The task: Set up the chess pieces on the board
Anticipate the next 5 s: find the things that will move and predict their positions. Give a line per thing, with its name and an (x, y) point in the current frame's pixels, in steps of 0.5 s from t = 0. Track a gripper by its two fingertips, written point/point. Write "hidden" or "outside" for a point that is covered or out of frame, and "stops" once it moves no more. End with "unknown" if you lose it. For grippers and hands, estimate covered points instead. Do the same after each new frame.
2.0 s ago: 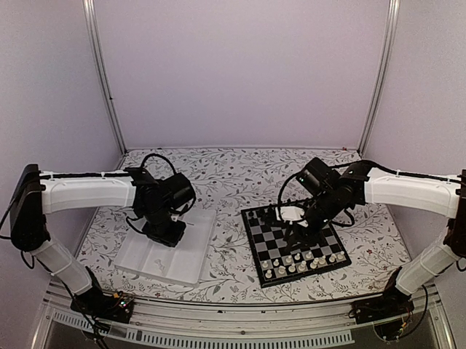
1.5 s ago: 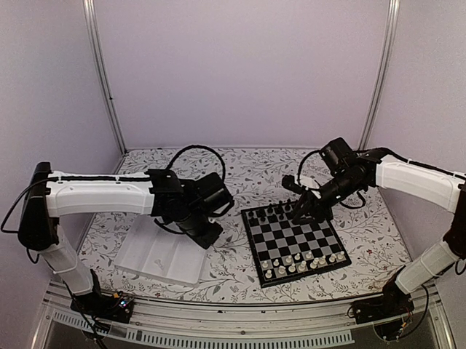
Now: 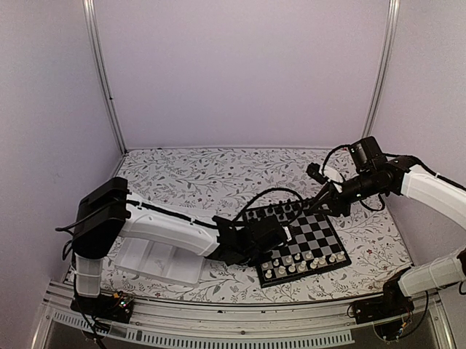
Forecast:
robot's left gripper: (262, 239)/(263, 242) (259, 236)/(263, 245) (244, 217)/(251, 227) (234, 225)/(243, 229) (249, 235)/(260, 238) (248, 241)/(257, 244) (250, 244)/(256, 246) (250, 242)/(254, 244) (258, 221)/(261, 223) (277, 216)/(281, 218) (281, 216)/(284, 218)
robot's right gripper: (312, 210)/(314, 202) (312, 210)/(314, 202) (307, 214)/(308, 207) (290, 211)/(291, 205) (298, 211)/(299, 205) (299, 211)/(300, 205) (299, 211)/(301, 205) (299, 210)/(301, 204) (300, 192)/(301, 188) (285, 210)/(284, 209) (283, 210)/(283, 210)

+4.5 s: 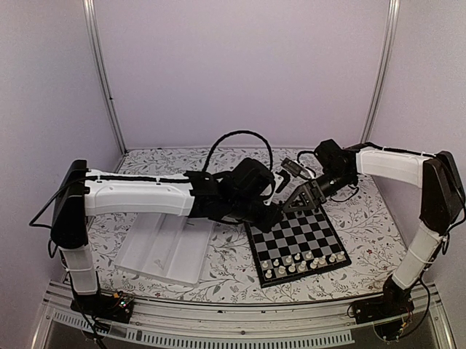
white pawn: hidden hidden hidden (309, 220) (316, 233) (319, 246) (318, 250) stops
robot's left gripper: (277, 216)/(281, 218) (281, 216)/(284, 218) (280, 214)/(284, 216) (267, 218)/(277, 227) (246, 208)/(259, 218) (235, 209)/(248, 218) (233, 211)/(246, 220) (232, 211)/(244, 220) (227, 214)/(240, 222) (166, 236)/(176, 238) (150, 251)/(161, 253)
robot's right gripper: (285, 210)/(284, 209) (283, 210)/(283, 210) (283, 209)/(283, 209) (298, 210)/(298, 209) (322, 234)/(322, 233) (319, 245)/(320, 244) (317, 247)/(317, 246) (316, 251)/(316, 248) (313, 245)/(314, 239) (311, 232)/(312, 226) (311, 230)/(313, 224)

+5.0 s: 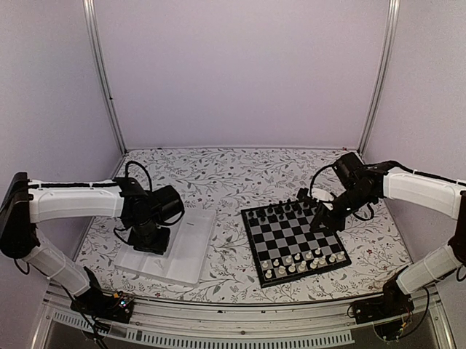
white pawn: (158, 262) (158, 262) (158, 262) (158, 262) (158, 262) hidden hidden (174, 229) (202, 208) (220, 194) hidden
robot's left gripper: (150, 250)/(161, 252) (152, 255)/(161, 256) (155, 261)/(161, 262) (150, 258)/(161, 260) (153, 262)/(162, 263) (158, 263)/(163, 264) (159, 261)/(163, 261) (177, 220)/(181, 219) (209, 203)/(212, 200) (220, 195)/(222, 192) (223, 196)/(225, 192)
robot's right gripper: (311, 230)/(313, 224) (311, 230)/(312, 224) (311, 230)/(312, 224) (310, 230)/(311, 224) (310, 232)/(311, 226) (310, 232)/(311, 226) (309, 233)/(310, 228) (297, 216)/(298, 209) (252, 189)/(254, 184) (230, 195)/(232, 190) (226, 199)/(228, 194)

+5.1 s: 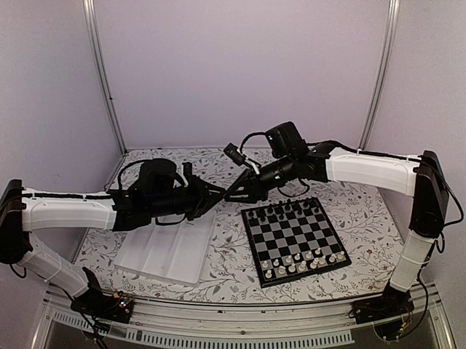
white pawn: hidden hidden hidden (267, 206) (308, 226) (328, 242) (328, 245) (327, 248) stops
robot's left gripper: (223, 195)/(225, 192) (225, 196)/(227, 192) (224, 200)/(230, 191) (208, 194)/(217, 186) (188, 195)/(198, 187) (190, 196)/(199, 188) (193, 199)/(203, 192) (196, 202)/(206, 195) (196, 202)/(206, 195) (197, 202)/(207, 196) (177, 220)/(188, 219)
robot's right gripper: (225, 199)/(228, 194) (226, 198)/(226, 197) (229, 198)/(229, 198) (276, 201)/(276, 201) (322, 231)/(322, 230) (335, 240)/(334, 239) (332, 243)/(331, 238) (331, 243)/(331, 242) (330, 246)/(330, 245) (329, 249)/(329, 247) (325, 223)/(324, 217)

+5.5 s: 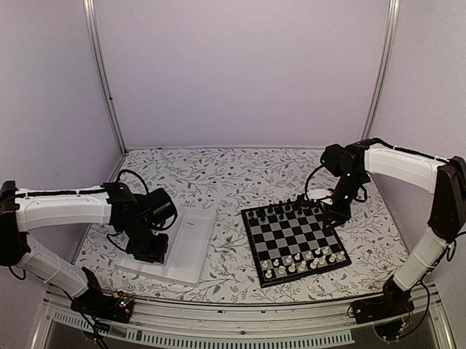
white pawn: (162, 267) (161, 269) (160, 270) (159, 272) (165, 247) (188, 226) (191, 210) (193, 207) hidden hidden (227, 201)
robot's left gripper: (154, 262)/(163, 262) (157, 265)/(165, 265) (158, 270)/(166, 270) (158, 271)/(162, 271) (163, 246)/(166, 245) (186, 222)/(188, 220) (190, 210)/(191, 208) (193, 207)/(194, 204) (194, 207)/(195, 205) (194, 207)/(196, 205) (187, 199)/(194, 192)
robot's right gripper: (325, 230)/(325, 224) (323, 232)/(324, 226) (323, 233)/(323, 227) (321, 233)/(322, 227) (307, 223)/(308, 218) (241, 208)/(241, 201) (207, 203)/(209, 196) (196, 207)/(199, 201) (195, 211)/(198, 205) (196, 209)/(197, 208) (219, 213)/(219, 212)

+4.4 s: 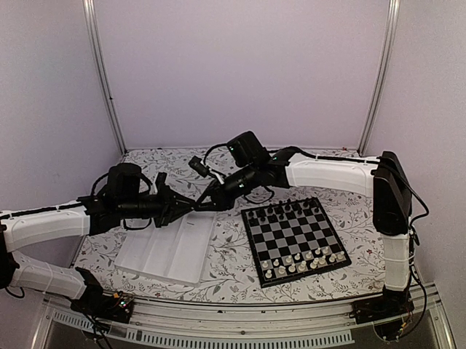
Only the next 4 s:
white pawn: hidden (208, 205) (278, 202) (327, 231) (336, 243) (336, 248) stops
robot's left gripper: (194, 207)/(195, 204) (191, 205)/(197, 197) (183, 199)/(191, 194) (184, 201)/(192, 196) (183, 202)/(192, 197) (183, 203)/(191, 198) (182, 204)/(191, 199) (173, 166)/(184, 165) (163, 152)/(177, 153)
robot's right gripper: (195, 209)/(197, 206) (203, 213)/(204, 212) (287, 196)/(287, 195) (338, 237)/(338, 236) (340, 242)/(340, 241) (339, 248)/(338, 245) (338, 246)/(337, 239) (342, 185)/(345, 172) (356, 144)/(378, 129)

